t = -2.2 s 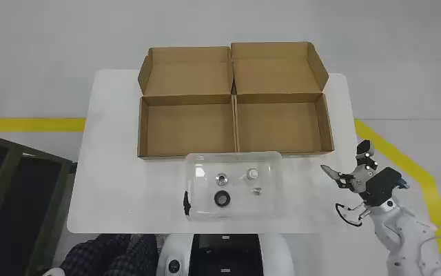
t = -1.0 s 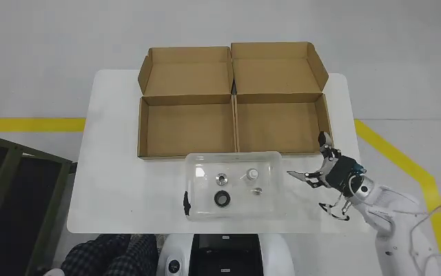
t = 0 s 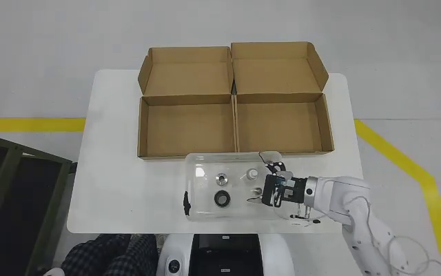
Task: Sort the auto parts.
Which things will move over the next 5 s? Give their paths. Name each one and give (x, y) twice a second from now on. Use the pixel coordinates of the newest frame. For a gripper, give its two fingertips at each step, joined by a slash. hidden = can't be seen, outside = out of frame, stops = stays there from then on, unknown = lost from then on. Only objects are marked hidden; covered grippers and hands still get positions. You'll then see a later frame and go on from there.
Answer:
white spray bottle: (251, 176) (251, 176) (251, 176) (250, 177) (243, 178) (249, 166) (270, 146) (290, 133) (283, 133) (264, 135) (254, 132)
robot's right gripper: (248, 202)/(257, 154) (246, 197)/(253, 160) (246, 187)/(251, 165) (247, 180)/(249, 167) (241, 185)/(243, 170) (240, 175)/(243, 159) (265, 153)/(271, 134) (285, 141)/(293, 121) (278, 142)/(286, 122) (254, 144)/(261, 128) (247, 137)/(253, 123)

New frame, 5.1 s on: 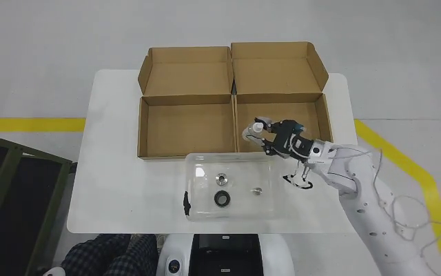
robot's right gripper: (247, 135)/(253, 122) (246, 129)/(253, 117) (247, 127)/(253, 116) (245, 131)/(253, 117) (245, 138)/(265, 105) (250, 165)/(266, 118) (256, 198)/(263, 148) (259, 209)/(260, 162) (261, 209)/(261, 164) (259, 198)/(259, 175) (257, 196)/(256, 183)

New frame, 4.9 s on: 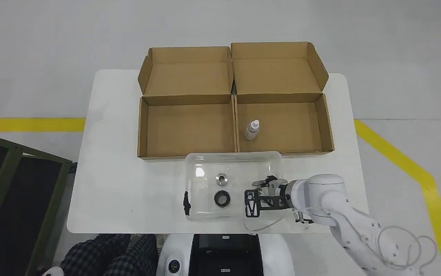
small yellowish bottle with silver cap: (256, 191) (255, 191) (244, 186) (238, 175) (243, 164) (254, 151) (263, 142) (264, 139) (264, 138) (272, 133) (280, 129)
robot's right gripper: (258, 198)/(256, 182) (255, 194)/(254, 188) (244, 190)/(243, 184) (237, 178)/(238, 172) (243, 168)/(244, 161) (255, 155)/(257, 147) (266, 145)/(269, 136) (267, 144)/(270, 135) (261, 143)/(263, 136) (269, 139)/(271, 134) (278, 133)/(281, 128)

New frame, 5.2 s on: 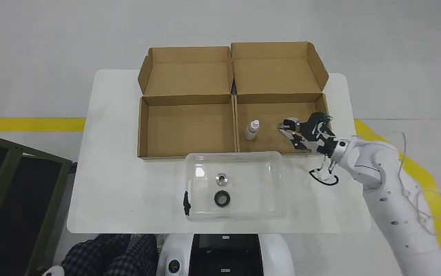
small yellowish bottle with silver cap: (283, 127) (278, 128) (273, 129) (269, 130) stops
robot's right gripper: (279, 129)/(282, 124) (272, 129)/(275, 125) (269, 132)/(271, 127) (264, 137)/(272, 120) (264, 136)/(273, 113) (249, 183)/(252, 153) (240, 203)/(239, 173) (235, 209)/(232, 180) (227, 214)/(222, 186) (220, 210)/(216, 190) (220, 210)/(216, 189)

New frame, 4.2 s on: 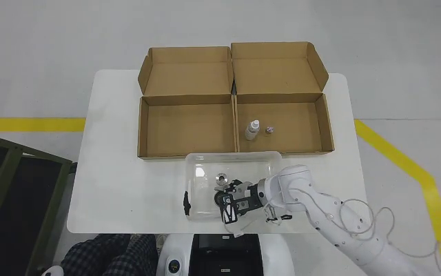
black cylindrical bushing: (222, 199) (222, 198) (222, 197) (229, 184) (241, 167) (256, 151) (264, 143) (255, 144) (238, 145) (227, 137) (217, 131)
robot's right gripper: (223, 214)/(218, 186) (220, 211)/(215, 190) (221, 207)/(217, 186) (225, 199)/(222, 175) (235, 180)/(236, 153) (251, 163)/(256, 134) (258, 156)/(265, 127) (250, 158)/(255, 129) (227, 160)/(231, 134) (214, 149)/(217, 126) (211, 142)/(215, 121)

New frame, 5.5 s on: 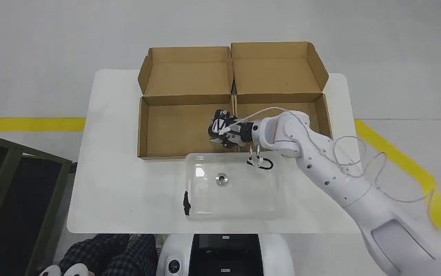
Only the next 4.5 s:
robot's right gripper: (211, 141)/(215, 122) (213, 142)/(217, 124) (215, 144)/(218, 126) (215, 146)/(219, 124) (210, 146)/(214, 118) (211, 173)/(212, 137) (215, 197)/(212, 161) (218, 194)/(217, 163) (218, 185)/(217, 172) (215, 187)/(214, 174)

